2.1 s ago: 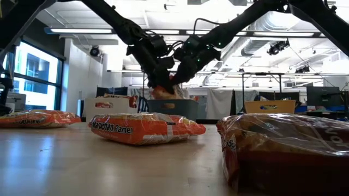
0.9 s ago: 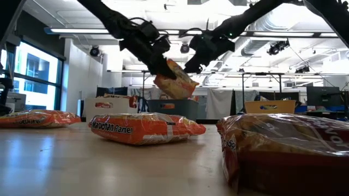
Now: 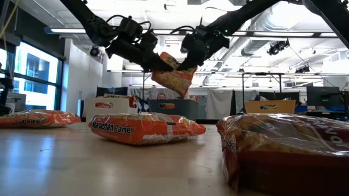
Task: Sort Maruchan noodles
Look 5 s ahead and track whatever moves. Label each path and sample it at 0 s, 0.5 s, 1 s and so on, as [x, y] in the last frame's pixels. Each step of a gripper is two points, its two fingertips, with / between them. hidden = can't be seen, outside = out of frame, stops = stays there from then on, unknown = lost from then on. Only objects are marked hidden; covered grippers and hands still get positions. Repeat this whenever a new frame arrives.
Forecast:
orange ramen packet: [174, 76] [180, 84] [179, 92] [180, 100] [186, 102] [186, 107] stops
dark green basket: [173, 111] [173, 111] [175, 111] [179, 111] [189, 112] stops
robot's left gripper: [171, 69]/[171, 69] [163, 79]/[164, 78] [152, 80]/[153, 80] [157, 80]/[158, 80] [157, 80]/[158, 80] [158, 80]/[159, 80] [158, 80]/[159, 80] [158, 80]/[159, 80] [158, 81]/[159, 80] [158, 81]/[159, 81] [174, 77]/[174, 77]
robot's right gripper: [179, 73]/[178, 75] [183, 81]/[183, 82] [183, 90]/[183, 91] [185, 100]/[185, 100] [189, 102]/[189, 101] [188, 106]/[188, 105] [188, 107]/[187, 104] [184, 96]/[183, 93] [196, 73]/[196, 72] [204, 68]/[204, 68] [208, 69]/[208, 69]

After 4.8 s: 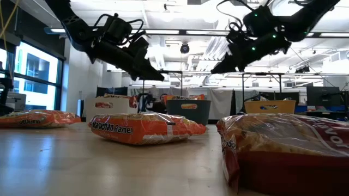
yellow basket: [270, 112] [270, 112] [270, 112] [268, 109] [275, 112] [269, 112] [258, 112] [255, 112] stops
blue and yellow ramen packet: [270, 109] [270, 109] [270, 109] hidden [274, 111] [268, 111] [254, 109] [250, 108] [248, 109] stops
robot's left gripper: [164, 79]/[164, 78] [182, 78]/[182, 77] [180, 82]/[180, 82] [174, 85]/[175, 84] [175, 85]/[175, 84] [175, 85]/[175, 84] [175, 86]/[175, 86] [175, 87]/[175, 86] [174, 89]/[175, 88] stops
robot's right gripper: [211, 72]/[211, 72] [216, 79]/[216, 79] [251, 96]/[252, 97] [251, 119]/[259, 118] [255, 108]/[261, 107] [256, 117]/[257, 117] [234, 116]/[234, 116] [234, 111]/[234, 111] [253, 107]/[257, 107] [242, 116]/[248, 116] [239, 120]/[242, 120]

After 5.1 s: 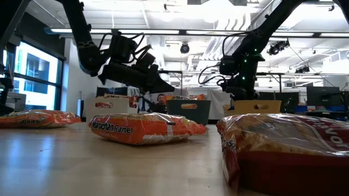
robot's right gripper: [239, 120]/[241, 120] [236, 107]/[236, 107] [242, 114]/[247, 114] [244, 119]/[246, 119] [241, 113]/[241, 113] [249, 112]/[250, 112] [246, 119]/[248, 119] [241, 112]/[241, 112] [253, 110]/[256, 109] [253, 118]/[259, 118] [251, 119]/[251, 119]

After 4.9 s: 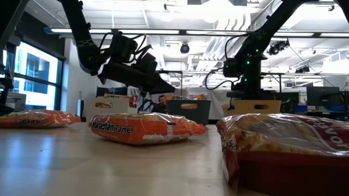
yellow basket: [252, 112] [239, 113] stops
blue and yellow ramen packet: [245, 109] [234, 108] [233, 108] [231, 109] stops
robot's right gripper: [251, 119]/[253, 119] [242, 110]/[242, 110] [235, 110]/[237, 110] [228, 123]/[233, 123] [227, 118]/[227, 118] [221, 102]/[221, 102] [217, 121]/[219, 121] [218, 122]/[218, 122] [217, 100]/[217, 100] [219, 118]/[220, 117] [220, 125]/[221, 125]

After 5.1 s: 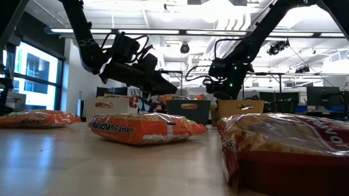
dark green basket: [188, 112] [188, 112] [183, 112] [182, 112] stops
blue and yellow ramen packet: [230, 110] [227, 111] [219, 96] [213, 93] [209, 93] [208, 91] [208, 85] [207, 79] [207, 73] [211, 78] [227, 92]
robot's left gripper: [176, 91]/[177, 89] [176, 91]/[177, 90] [183, 81]/[185, 77] [197, 84]/[204, 79] [202, 83]/[210, 77] [205, 82]/[208, 79] [206, 79]/[206, 78] [207, 67]/[207, 67] [205, 61]/[206, 60] [198, 66]/[199, 63] [189, 72]/[191, 69]
robot's right gripper: [220, 125]/[220, 125] [215, 103]/[215, 103] [212, 79]/[212, 79] [207, 76]/[207, 76] [203, 72]/[203, 72] [197, 63]/[197, 63] [216, 65]/[217, 65] [216, 63]/[214, 67] [213, 71]/[212, 74] [213, 74]/[213, 74] [234, 87]/[234, 88]

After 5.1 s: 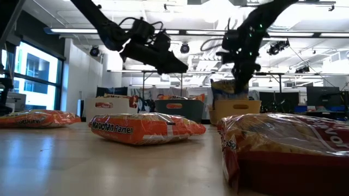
blue and yellow ramen packet: [230, 94] [229, 104] [228, 107] [228, 108] [227, 106] [223, 103] [223, 106] [226, 111] stops
robot's right gripper: [236, 93]/[235, 93] [234, 104]/[233, 103] [233, 104]/[232, 102] [233, 104]/[231, 101] [233, 103]/[233, 103] [228, 98]/[227, 98] [225, 97]/[225, 97] [228, 99]/[226, 95] [225, 89]/[224, 87] [227, 105]/[227, 105] [231, 121]/[231, 121]

